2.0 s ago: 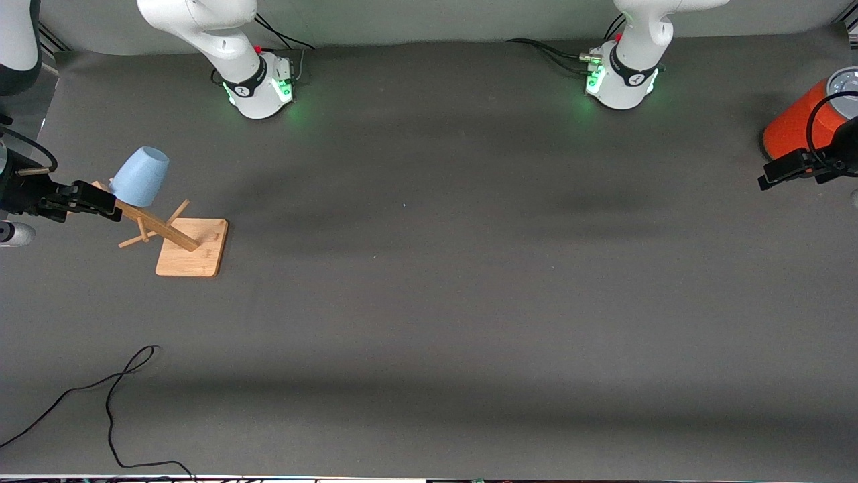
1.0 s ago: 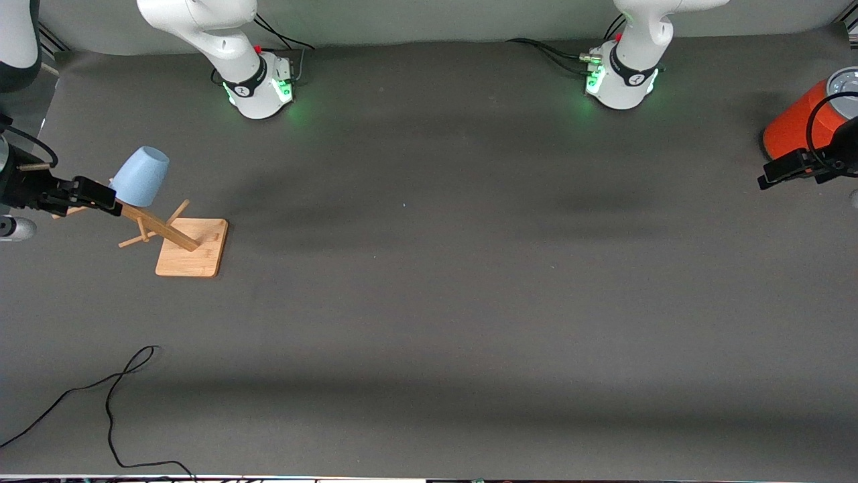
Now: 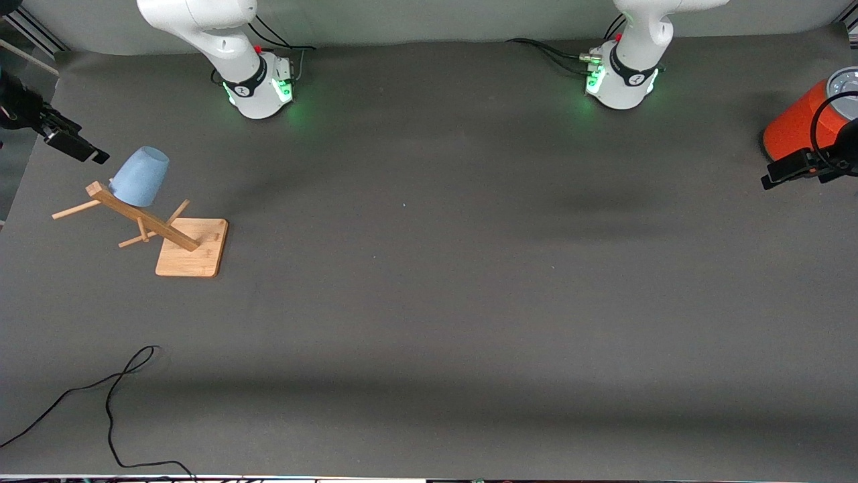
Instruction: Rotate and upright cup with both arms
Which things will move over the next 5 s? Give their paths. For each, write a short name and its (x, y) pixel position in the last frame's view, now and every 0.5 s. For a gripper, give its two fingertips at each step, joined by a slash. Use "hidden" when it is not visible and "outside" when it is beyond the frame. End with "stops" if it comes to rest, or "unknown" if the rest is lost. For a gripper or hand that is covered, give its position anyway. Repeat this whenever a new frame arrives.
light blue cup: (139, 176) (139, 176) (139, 176) (140, 176) (142, 175) (156, 154) (249, 149) (343, 144) (443, 169) (483, 203) (484, 219)
robot's left gripper: (766, 184)/(819, 178) (769, 184)/(822, 178) (776, 185)/(830, 179) (758, 199)/(815, 196) (756, 206)/(813, 203) (755, 208)/(811, 205) (764, 215)/(823, 212) (762, 225)/(820, 221) stops
robot's right gripper: (79, 133)/(105, 159) (105, 151)/(129, 177) (121, 171)/(145, 197) (126, 174)/(148, 198) (128, 175)/(147, 196) (131, 150)/(152, 172) (185, 121)/(204, 148) (312, 118)/(324, 151) (428, 155)/(434, 186) (472, 188)/(472, 216) (474, 207)/(472, 232)

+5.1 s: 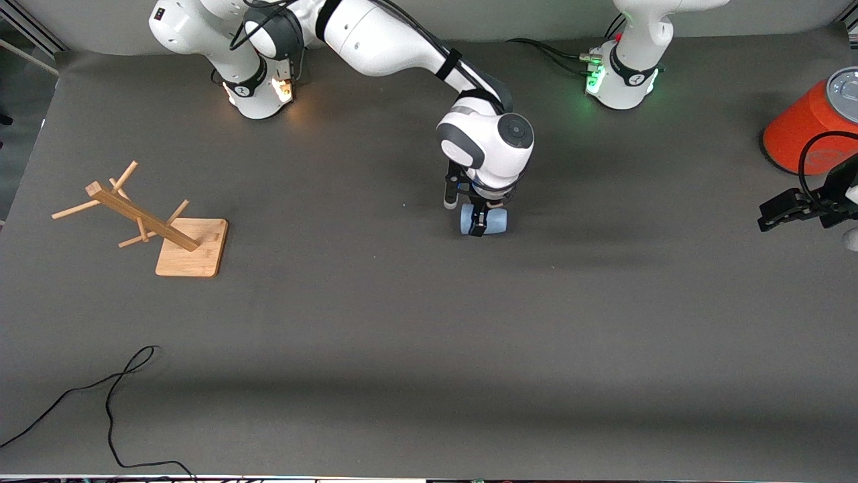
light blue cup: (484, 220) (485, 223) (485, 224) (484, 223) (484, 223) (484, 223) (484, 223) (484, 223) (484, 223) (489, 225) (527, 219)
robot's left gripper: (763, 227)/(821, 223) (763, 228)/(821, 224) (761, 231)/(818, 228) (753, 236)/(809, 234) (687, 231)/(742, 227) (632, 218)/(686, 219) (502, 208)/(546, 205) (451, 220)/(481, 221) (467, 226)/(487, 230) (487, 231)/(489, 232) (537, 215)/(540, 215)
robot's right gripper: (474, 208)/(472, 233) (476, 208)/(474, 236) (478, 209)/(476, 238) (471, 179)/(471, 213) (369, 160)/(383, 204) (201, 182)/(234, 221) (99, 211)/(139, 240) (70, 213)/(113, 228) (63, 227)/(112, 230) stops

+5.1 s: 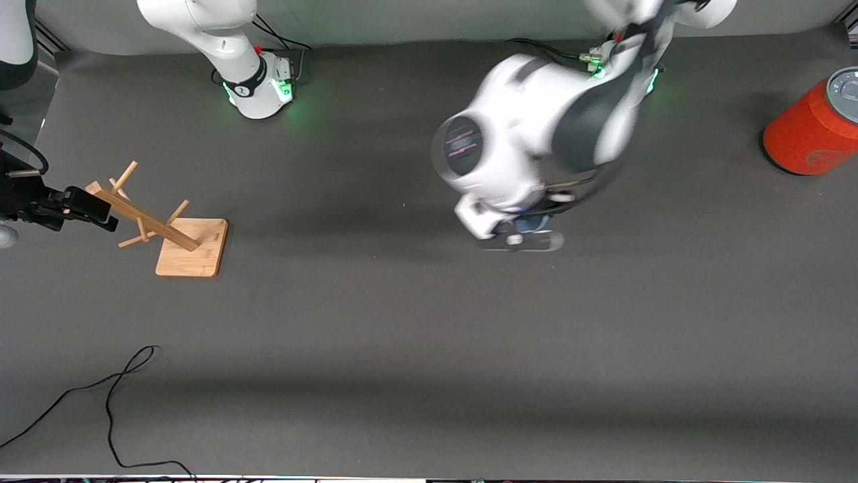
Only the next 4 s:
light blue cup: (531, 219) (560, 231) (534, 239) (504, 247) (475, 255) stops
robot's left gripper: (546, 213)/(549, 213) (583, 228)/(587, 227) (514, 242)/(517, 241) (493, 259)/(496, 258) (479, 261)/(499, 250) (526, 263)/(566, 243) (719, 258)/(771, 246) (743, 221)/(798, 212) (758, 213)/(815, 203)

